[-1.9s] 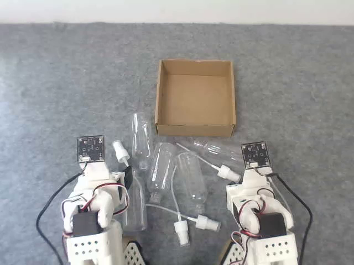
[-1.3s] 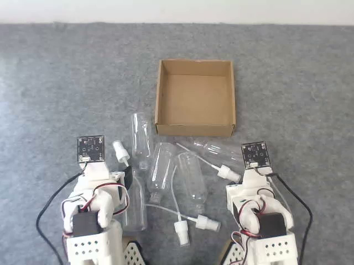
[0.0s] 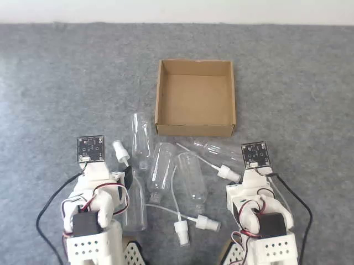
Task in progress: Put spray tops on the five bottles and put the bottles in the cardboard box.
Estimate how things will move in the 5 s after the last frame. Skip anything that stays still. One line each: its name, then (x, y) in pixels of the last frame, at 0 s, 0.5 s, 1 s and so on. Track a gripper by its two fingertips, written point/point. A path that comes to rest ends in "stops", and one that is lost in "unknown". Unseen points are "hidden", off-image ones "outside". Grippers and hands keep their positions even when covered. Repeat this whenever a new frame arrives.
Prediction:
right gripper: (237, 185)/(246, 183) (237, 185)/(246, 183) (237, 185)/(246, 183) (237, 185)/(246, 183) (236, 180)/(245, 179) (241, 163)/(251, 162) (279, 147)/(289, 148) (287, 144)/(298, 142) (258, 150)/(269, 144) (229, 156)/(241, 146) (215, 159)/(229, 145)

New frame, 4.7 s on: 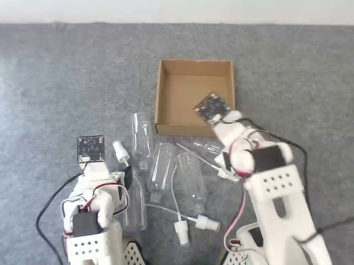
clear plastic bottle: (225, 153) (225, 153) (225, 153) (227, 154) (231, 156) (235, 159) (237, 162) (238, 164) (260, 169) (296, 177) (308, 183)
white spray top: (218, 168) (218, 168) (218, 168) (218, 169) (218, 170) (217, 170) (217, 173) (216, 177) stops
right gripper: (217, 158)/(230, 146) (214, 159)/(228, 144) (212, 159)/(227, 142) (212, 160)/(228, 142) (216, 162)/(230, 143) (220, 164)/(233, 145) (223, 166)/(235, 148) (224, 168)/(237, 150) (245, 170)/(259, 153) (277, 172)/(295, 157) (290, 176)/(308, 162)

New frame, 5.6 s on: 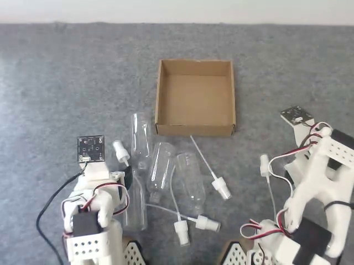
clear plastic bottle: (305, 189) (302, 192) hidden hidden hidden hidden hidden hidden hidden (310, 178) (305, 166)
right gripper: (289, 184)/(307, 171) (282, 183)/(305, 169) (278, 180)/(304, 170) (279, 181)/(305, 172) (282, 182)/(308, 174) (284, 184)/(311, 176) (279, 192)/(305, 184) (278, 194)/(303, 185) (285, 194)/(306, 184) (294, 179)/(315, 170) (292, 162)/(315, 153)

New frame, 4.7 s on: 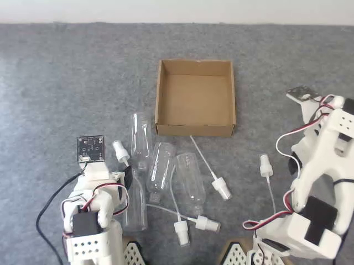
clear plastic bottle: (310, 173) (302, 162) (281, 158) (254, 160) (244, 160) (238, 158) (239, 153) (242, 149) (259, 146) (273, 144) (280, 141)
left gripper: (100, 168)/(131, 167) (100, 168)/(131, 167) (100, 168)/(131, 167) (100, 168)/(131, 167) (100, 168)/(131, 167) (100, 168)/(131, 167) (100, 168)/(131, 167) (92, 152)/(125, 151) (91, 133)/(126, 137) (95, 138)/(130, 141) (96, 146)/(129, 145)
right gripper: (295, 173)/(316, 164) (291, 154)/(314, 146) (269, 146)/(294, 139) (243, 139)/(269, 136) (235, 136)/(260, 134) (231, 134)/(255, 133) (230, 132)/(253, 131) (230, 131)/(253, 130) (253, 127)/(277, 130) (270, 122)/(293, 130) (278, 120)/(301, 129)

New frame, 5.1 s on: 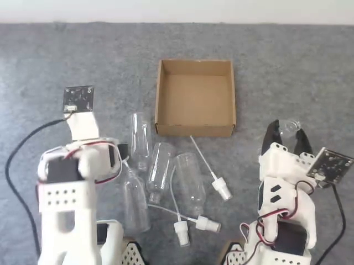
clear plastic bottle: (279, 140) (277, 140) (276, 141) (276, 141) (276, 141) (276, 141) (276, 141) (276, 141) (276, 141) (274, 141) (250, 144)
white spray top: (126, 162) (126, 162) (126, 162) (126, 162) (118, 168) (124, 168) (125, 168) (123, 169) (121, 161) (114, 140) (113, 117)
clear plastic bottle: (136, 202) (136, 202) (136, 202) (136, 202) (133, 203) (137, 203) (137, 202) (136, 203) (136, 203) (143, 205) (141, 204)
left gripper: (95, 149)/(127, 146) (102, 153)/(132, 145) (96, 151)/(123, 139) (103, 152)/(127, 140) (102, 150)/(114, 144) (108, 144)/(121, 139) (112, 150)/(126, 146) (116, 155)/(127, 153) (112, 145)/(122, 142) (103, 125)/(114, 121) (100, 101)/(112, 97)
right gripper: (277, 120)/(300, 129) (275, 119)/(298, 128) (273, 121)/(295, 129) (273, 121)/(295, 129) (273, 121)/(295, 129) (273, 121)/(295, 129) (273, 121)/(295, 129) (273, 121)/(295, 129) (273, 121)/(295, 129) (271, 121)/(293, 129) (242, 126)/(263, 126)

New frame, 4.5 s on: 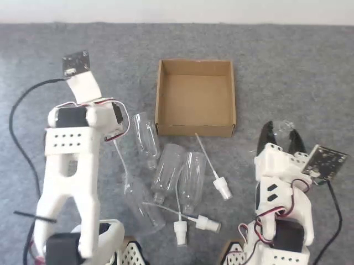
clear plastic bottle: (274, 141) (250, 144) (227, 146) (209, 150) (200, 154) (197, 155) stops
white spray top: (114, 140) (113, 117) (112, 95) (125, 82) (159, 83) (174, 86) (174, 90) (165, 91) (164, 92) (156, 86) (164, 91)
left gripper: (103, 125)/(114, 121) (100, 101)/(112, 97) (97, 77)/(110, 73) (108, 62)/(122, 58) (141, 62)/(156, 58) (156, 64)/(172, 61) (156, 68)/(173, 66) (145, 72)/(164, 70) (143, 72)/(161, 69) (136, 68)/(153, 64) (145, 72)/(161, 69)
right gripper: (271, 121)/(293, 129) (242, 126)/(263, 126) (212, 132)/(234, 124) (192, 137)/(212, 124) (184, 142)/(203, 128) (180, 144)/(200, 130) stops

